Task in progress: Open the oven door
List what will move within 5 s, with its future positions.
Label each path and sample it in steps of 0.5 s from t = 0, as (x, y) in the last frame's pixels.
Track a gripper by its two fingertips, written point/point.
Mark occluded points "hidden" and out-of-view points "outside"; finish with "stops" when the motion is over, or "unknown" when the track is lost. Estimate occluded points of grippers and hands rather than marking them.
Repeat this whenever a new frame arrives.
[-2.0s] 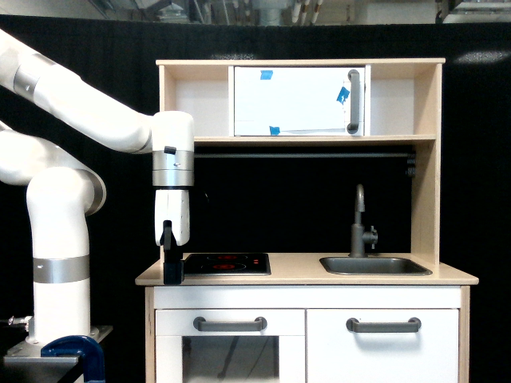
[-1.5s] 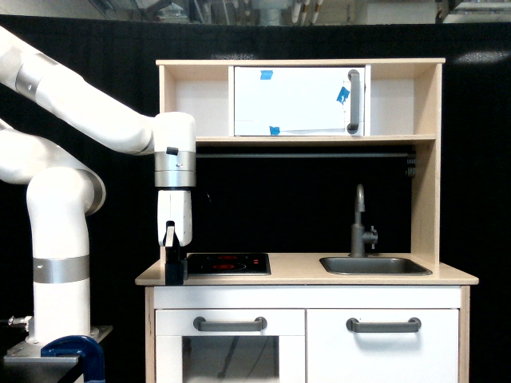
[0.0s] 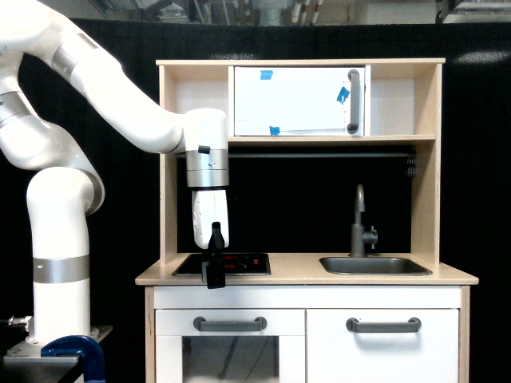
gripper: (207, 274)/(215, 283) (236, 264)/(250, 273) (261, 255)/(288, 264) (279, 250)/(317, 258) (291, 245)/(333, 253) (300, 238)/(343, 245) (301, 226)/(344, 232) (303, 216)/(346, 220) (304, 210)/(347, 213) (303, 207)/(346, 209) (303, 205)/(345, 207)

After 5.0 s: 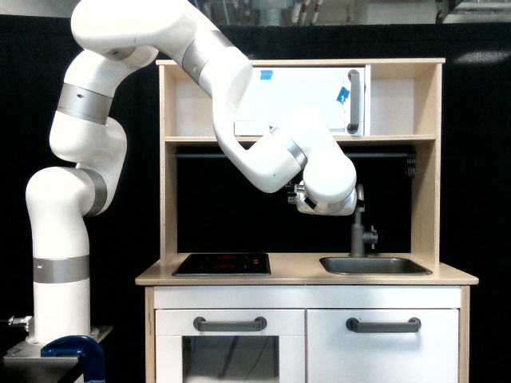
gripper: (303, 205)/(345, 207) (305, 203)/(348, 206) (307, 195)/(350, 197) (310, 177)/(353, 179) (314, 167)/(356, 169) (317, 155)/(359, 157) (323, 143)/(364, 145) (325, 127)/(366, 128) (328, 111)/(369, 112) (335, 104)/(375, 105) (337, 97)/(376, 97)

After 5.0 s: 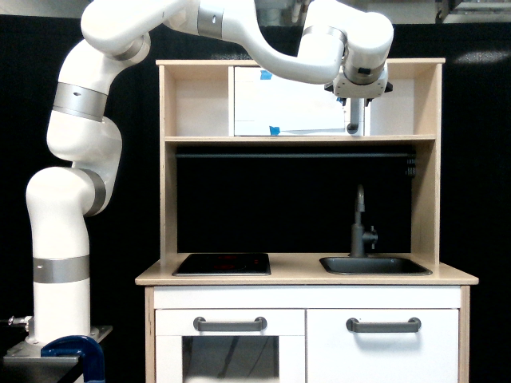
gripper: (337, 97)/(376, 97) (339, 98)/(377, 98) (338, 100)/(376, 101) (337, 102)/(374, 102) (350, 103)/(360, 103) (354, 104)/(354, 104) (356, 107)/(356, 107) (361, 105)/(361, 105) (358, 102)/(358, 102) (355, 100)/(355, 100) (352, 98)/(352, 98)

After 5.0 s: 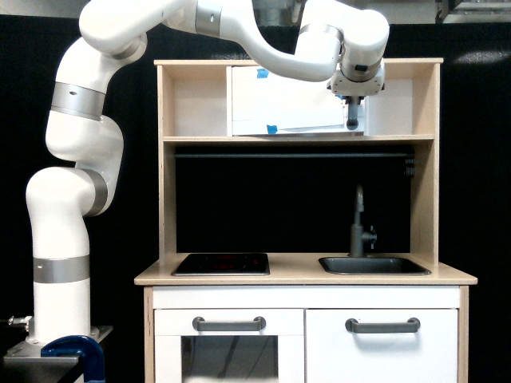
gripper: (352, 98)/(352, 98) (351, 97)/(351, 97) (349, 97)/(349, 97) (346, 95)/(346, 95) (345, 94)/(345, 94) (343, 92)/(343, 92) (343, 91)/(343, 91) (338, 90)/(338, 90) (337, 90)/(337, 90) (324, 87)/(354, 87) (318, 85)/(360, 85)

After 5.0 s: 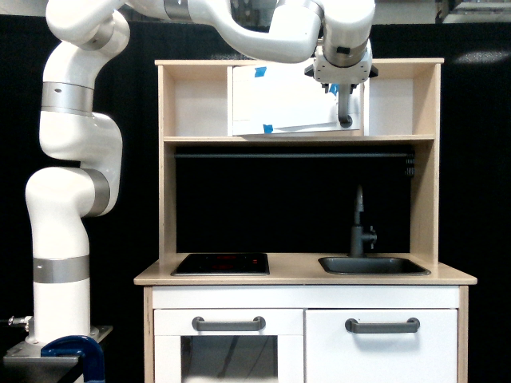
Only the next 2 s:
gripper: (318, 85)/(360, 85) (317, 83)/(359, 84) (308, 83)/(351, 83) (293, 86)/(338, 86) (283, 90)/(328, 91)

